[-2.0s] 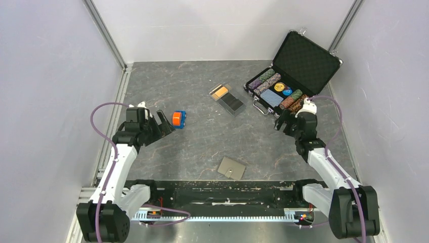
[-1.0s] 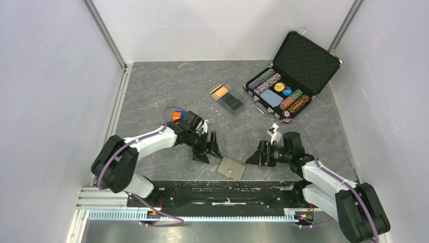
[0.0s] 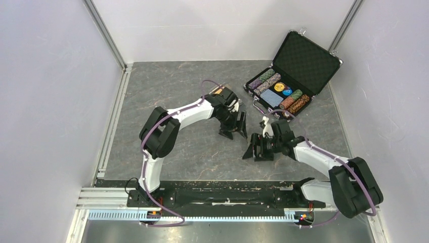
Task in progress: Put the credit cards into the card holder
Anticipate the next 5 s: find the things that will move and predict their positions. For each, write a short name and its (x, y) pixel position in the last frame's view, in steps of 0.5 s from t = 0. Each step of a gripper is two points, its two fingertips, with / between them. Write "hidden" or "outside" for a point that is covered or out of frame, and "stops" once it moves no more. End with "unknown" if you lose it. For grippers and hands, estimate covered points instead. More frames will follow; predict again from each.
grey-beige card holder wallet: (258, 145) (259, 135) (259, 135) (250, 138) (241, 136) (234, 137) (233, 139) (232, 139) (228, 148) (219, 150) (211, 152)
robot's left gripper: (233, 139)/(246, 138) (223, 150)/(236, 149) (237, 140)/(247, 136) (227, 140)/(238, 136) (221, 141)/(231, 135) (227, 136)/(232, 133) (228, 136)/(228, 136) (226, 136)/(227, 135) (209, 140)/(217, 139) (202, 152)/(211, 152) (204, 151)/(208, 152)
robot's right gripper: (243, 158)/(254, 160) (258, 141)/(271, 142) (261, 137)/(269, 138) (257, 139)/(257, 139) (249, 137)/(249, 137) (242, 138)/(242, 138) (238, 138)/(242, 140) (236, 137)/(236, 137) (232, 146)/(232, 146) (214, 146)/(214, 146) (213, 148)/(213, 148)

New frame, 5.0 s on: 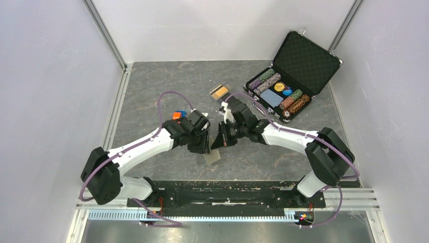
grey-beige card holder wallet: (211, 152) (218, 148) (227, 143) (229, 143) (230, 142) (230, 143) (230, 144) (228, 141) (221, 127) (214, 133) (222, 137)
robot's left gripper: (203, 152)/(208, 152) (199, 150)/(201, 150) (205, 147)/(214, 145) (219, 138)/(228, 136) (215, 146)/(222, 145) (214, 153)/(220, 152) (219, 150)/(220, 150) (217, 146)/(217, 146) (216, 131)/(216, 131) (210, 134)/(210, 134) (211, 140)/(211, 140)
robot's right gripper: (212, 148)/(212, 148) (217, 149)/(217, 149) (229, 139)/(229, 139) (232, 140)/(232, 140) (232, 140)/(232, 140) (232, 140)/(232, 140) (232, 140)/(232, 140) (231, 139)/(234, 138) (230, 125)/(240, 121) (226, 113)/(232, 106) (213, 114)/(214, 106)

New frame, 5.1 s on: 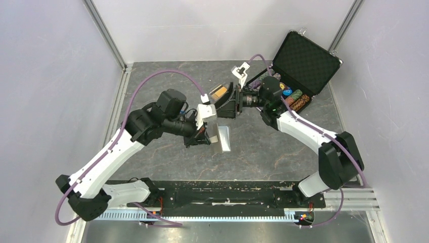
grey-beige card holder wallet: (223, 138) (229, 153) (227, 142) (223, 141) (226, 140) (228, 142) (234, 136) (238, 128) (238, 125) stops
robot's left gripper: (211, 141)/(211, 141) (214, 140)/(214, 140) (215, 133)/(215, 133) (215, 129)/(215, 129) (216, 123)/(216, 123) (218, 122)/(218, 122) (205, 110)/(221, 121) (202, 123)/(216, 124) (217, 128)/(224, 127) (224, 133)/(226, 132) (225, 130)/(227, 129)
robot's right gripper: (212, 115)/(212, 108) (218, 131)/(213, 128) (217, 134)/(215, 128) (219, 139)/(219, 132) (223, 144)/(224, 134) (222, 133)/(223, 131) (225, 126)/(225, 126) (237, 116)/(237, 116) (236, 114)/(236, 114) stops

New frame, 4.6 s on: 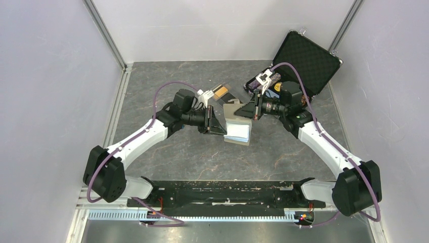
robot's left gripper: (225, 132)/(226, 132) (224, 129)/(228, 128) (225, 131)/(229, 132) (224, 131)/(227, 131) (228, 125)/(233, 126) (227, 120)/(233, 120) (222, 119)/(229, 119) (217, 120)/(226, 121) (223, 120)/(229, 121) (229, 119)/(229, 119) (227, 117)/(227, 117)

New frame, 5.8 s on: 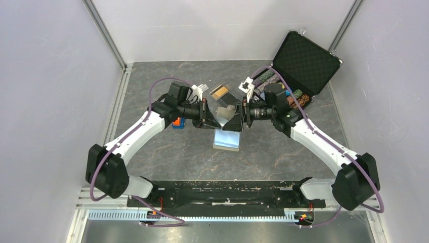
grey-beige card holder wallet: (227, 129) (227, 126) (226, 125) (225, 129) (223, 138) (221, 141) (226, 147) (241, 153) stops
robot's left gripper: (220, 127)/(220, 127) (217, 129)/(221, 128) (215, 128)/(220, 125) (217, 129)/(217, 129) (214, 136)/(214, 136) (212, 139)/(213, 139) (194, 119)/(208, 120) (196, 120)/(209, 121) (198, 125)/(210, 124) (200, 130)/(212, 129) (218, 152)/(226, 152)
robot's right gripper: (223, 127)/(228, 121) (228, 124)/(228, 124) (230, 121)/(230, 121) (228, 122)/(234, 119) (227, 129)/(230, 126) (226, 131)/(226, 131) (233, 139)/(233, 139) (250, 150)/(250, 150) (253, 142)/(264, 145) (244, 136)/(249, 135) (249, 152)/(249, 152)

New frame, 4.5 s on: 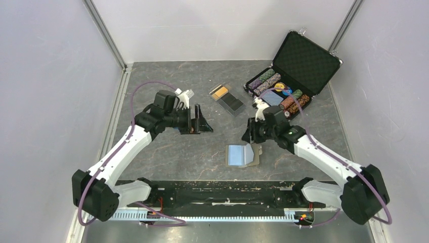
clear tray with orange and black credit cards: (227, 99) (227, 99) (227, 99) (227, 99) (227, 99) (227, 99) (227, 99) (227, 103) (224, 116) (214, 131) (210, 135)
robot's left gripper: (201, 132)/(212, 130) (220, 154)/(227, 154) (229, 157)/(230, 157) (224, 160)/(224, 160) (222, 150)/(228, 152) (214, 116)/(228, 124) (211, 116)/(225, 124) (210, 121)/(225, 127) (212, 121)/(227, 125) (210, 126)/(225, 128) (208, 131)/(223, 132)
robot's right gripper: (243, 138)/(247, 137) (249, 153)/(249, 153) (251, 156)/(251, 156) (252, 155)/(252, 155) (248, 141)/(251, 141) (233, 115)/(245, 115) (238, 101)/(249, 103) (244, 105)/(246, 105) (243, 116)/(245, 116) (226, 127)/(233, 125) (231, 126)/(244, 121)

